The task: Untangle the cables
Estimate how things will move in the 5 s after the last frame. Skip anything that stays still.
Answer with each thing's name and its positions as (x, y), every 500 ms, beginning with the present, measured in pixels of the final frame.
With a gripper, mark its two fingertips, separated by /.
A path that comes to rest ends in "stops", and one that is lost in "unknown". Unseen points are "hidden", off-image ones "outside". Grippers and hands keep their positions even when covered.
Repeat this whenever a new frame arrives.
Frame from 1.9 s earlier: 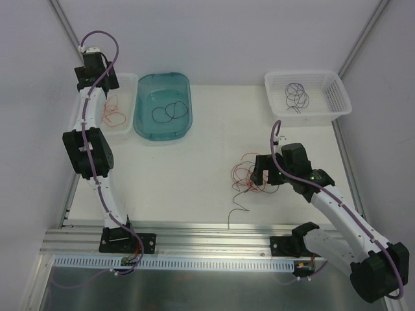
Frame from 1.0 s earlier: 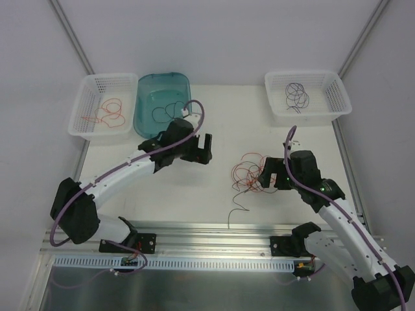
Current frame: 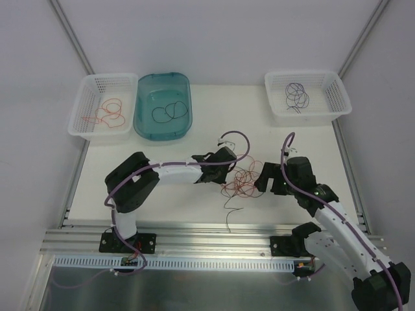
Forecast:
orange cable: (241, 179) (232, 184) (225, 175) (203, 176) (190, 174) (193, 168) (178, 144) (150, 99) (115, 77) (109, 109) (109, 111)
dark brown cable: (239, 192) (230, 195) (227, 184) (250, 175) (284, 183) (256, 190) (246, 193) stops
orange cable: (245, 180) (238, 185) (240, 168) (265, 166) (286, 171) (254, 183) (240, 186) (236, 187) stops
dark brown cable: (245, 183) (235, 186) (232, 174) (255, 166) (283, 175) (250, 182) (237, 185) stops
robot's left gripper: (222, 178)/(222, 178) (213, 181)/(213, 181) (192, 177)/(193, 177) (172, 179)/(172, 179) (168, 179)/(168, 179) (174, 168)/(175, 167) (170, 130)/(171, 129) (131, 79)/(131, 79) (92, 56)/(92, 56) (85, 80)/(102, 73) (110, 96)/(132, 89)
robot's right gripper: (255, 183)/(275, 185) (243, 187)/(255, 188) (261, 167)/(261, 167) (298, 146)/(298, 146) (292, 150)/(292, 150) (263, 185)/(264, 185) (247, 187)/(260, 188) (247, 185)/(267, 183) (249, 186)/(269, 184) stops

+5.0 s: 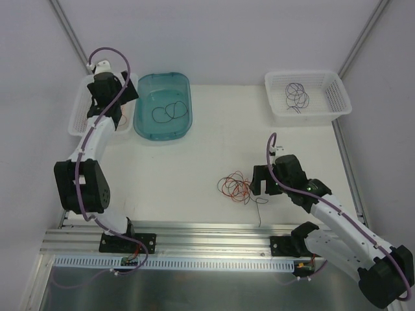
dark brown cable: (244, 194) (244, 194) (244, 194) (242, 194) (239, 193) (239, 195) (236, 196) (213, 183) (216, 189) (229, 189) (230, 184)
orange cable: (236, 187) (236, 187) (236, 187) (232, 186) (228, 184) (228, 187) (225, 187) (217, 174) (219, 183) (226, 181) (226, 173)
dark brown cable: (233, 186) (233, 186) (233, 186) (231, 186) (228, 184) (227, 187) (225, 188) (212, 172) (216, 183) (228, 185) (229, 179)
robot's left gripper: (110, 96)/(132, 89) (171, 144)/(191, 144) (180, 191)/(199, 194) (184, 193)/(204, 195) (198, 187)/(217, 190) (204, 184)/(222, 185) (212, 188)/(215, 188) (192, 165)/(193, 165) (177, 177)/(193, 179) (191, 176)/(208, 185) (194, 179)/(209, 189)
robot's right gripper: (251, 187)/(271, 184) (248, 187)/(267, 185) (241, 189)/(258, 187) (240, 187)/(240, 187) (230, 175)/(230, 175) (226, 180)/(226, 180) (228, 178)/(228, 178) (255, 167)/(255, 167) (247, 173)/(249, 172) (236, 165)/(236, 165) (247, 124)/(247, 124)

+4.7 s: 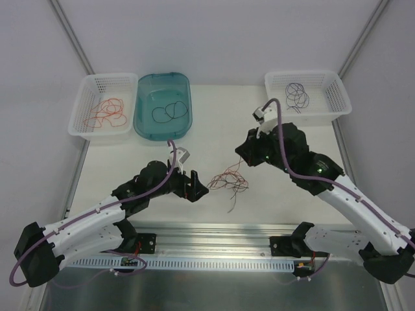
dark brown cable: (233, 185) (229, 184) (224, 182) (224, 185) (215, 180) (205, 176) (211, 179) (211, 180) (208, 182) (208, 185) (234, 182)
orange cable: (229, 177) (224, 171) (220, 166) (224, 172) (216, 168) (204, 170) (208, 175) (208, 176) (207, 176) (210, 176) (231, 171)
dark brown cable: (232, 181) (227, 178) (222, 174) (223, 177) (212, 173) (202, 173) (207, 177) (207, 178) (204, 180) (203, 182) (228, 175)
robot's left gripper: (193, 180)/(208, 189) (196, 180)/(211, 189) (200, 178)/(217, 181) (210, 170)/(219, 168) (197, 165)/(198, 165) (191, 170)/(192, 170) (196, 174)/(197, 174) (196, 175)/(197, 176) (196, 176)/(196, 177) (178, 175)/(182, 176) (176, 178)/(195, 181)
robot's right gripper: (237, 149)/(237, 149) (241, 122)/(241, 122) (228, 131)/(229, 131) (223, 135)/(224, 135) (263, 130)/(263, 130) (243, 157)/(254, 154) (220, 179)/(227, 173) (219, 181)/(224, 176) (218, 176)/(218, 176) (235, 162)/(235, 162) (241, 154)/(241, 154)

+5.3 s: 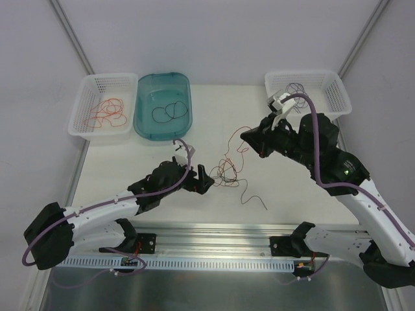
dark brown cable: (234, 181) (244, 188) (249, 190) (225, 180) (196, 179) (183, 181) (178, 181) (176, 180) (172, 177) (146, 185) (137, 179)
orange cable: (233, 157) (238, 161) (239, 163) (239, 160) (256, 163) (244, 173) (242, 179) (243, 183) (245, 185) (266, 185) (265, 188)
dark brown cable: (226, 174) (236, 179) (240, 182) (223, 175) (227, 177) (224, 178) (223, 179) (224, 179) (227, 177) (251, 173) (249, 177)
robot's left gripper: (197, 173)/(214, 180) (220, 174)/(233, 180) (237, 182)/(238, 182) (198, 168)/(198, 168) (143, 169)/(143, 169) (138, 172)/(139, 172) (149, 168)/(149, 168) (152, 167)/(152, 167) (144, 163)/(144, 163) (117, 158)/(117, 158) (116, 151)/(117, 150)
robot's right gripper: (242, 134)/(242, 134) (236, 138)/(236, 138) (236, 142)/(236, 142) (267, 135)/(267, 135) (326, 133)/(326, 133) (282, 159)/(283, 159) (243, 172)/(261, 167) (224, 179)/(240, 173) (235, 175)/(235, 175) (272, 173)/(272, 173) (255, 176)/(260, 176)

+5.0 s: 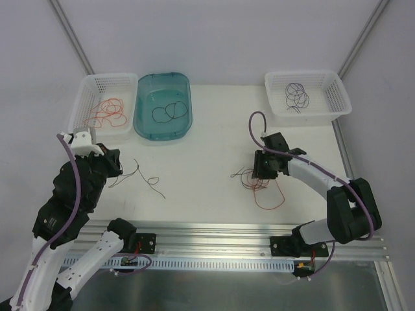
dark brown cable: (137, 178) (151, 169) (167, 175) (176, 187) (176, 187) (176, 187) (177, 187) (189, 183) (186, 127) (177, 95) (168, 95)
robot's left gripper: (118, 149)/(118, 149) (135, 99)/(137, 99) (138, 32)/(144, 33) (150, 144)/(172, 145) (169, 186)/(190, 187) (169, 194)/(189, 196) (175, 195)/(183, 197) (182, 187)/(183, 187) (172, 118)/(172, 118) (165, 79)/(166, 79) (155, 81)/(155, 81)
robot's right gripper: (253, 177)/(259, 177) (238, 179)/(258, 177) (239, 180)/(260, 177) (240, 183)/(261, 179) (240, 186)/(260, 182) (240, 187)/(260, 183) (240, 188)/(261, 184) (240, 188)/(261, 184) (241, 187)/(262, 183) (244, 186)/(265, 182) (247, 187)/(269, 183)

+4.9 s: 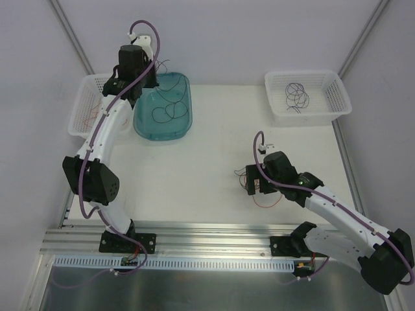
dark brown cable: (170, 91) (164, 106) stops
orange cable: (261, 189) (261, 189) (261, 189) (261, 189) (240, 179) (220, 180) (211, 184) (208, 186) (207, 188) (197, 185) (198, 190)
dark brown cable: (248, 179) (248, 179) (248, 179) (248, 179) (224, 174) (205, 177) (194, 184) (190, 187) (191, 185) (186, 184) (186, 186)
robot's left gripper: (156, 76)/(156, 76) (157, 103)/(161, 102) (155, 103)/(176, 100) (172, 172)/(192, 174) (169, 193)/(188, 193) (177, 187)/(194, 185) (183, 185)/(196, 179) (183, 182)/(193, 174) (187, 179)/(187, 179) (183, 173)/(184, 173) (188, 177)/(188, 177)
robot's right gripper: (247, 187)/(268, 183) (250, 187)/(272, 183) (259, 186)/(282, 183) (250, 187)/(270, 185) (241, 181)/(242, 181) (217, 180)/(217, 180) (208, 185)/(208, 185) (205, 189)/(205, 189) (206, 189)/(206, 189) (211, 191)/(222, 185) (192, 184)/(204, 179)

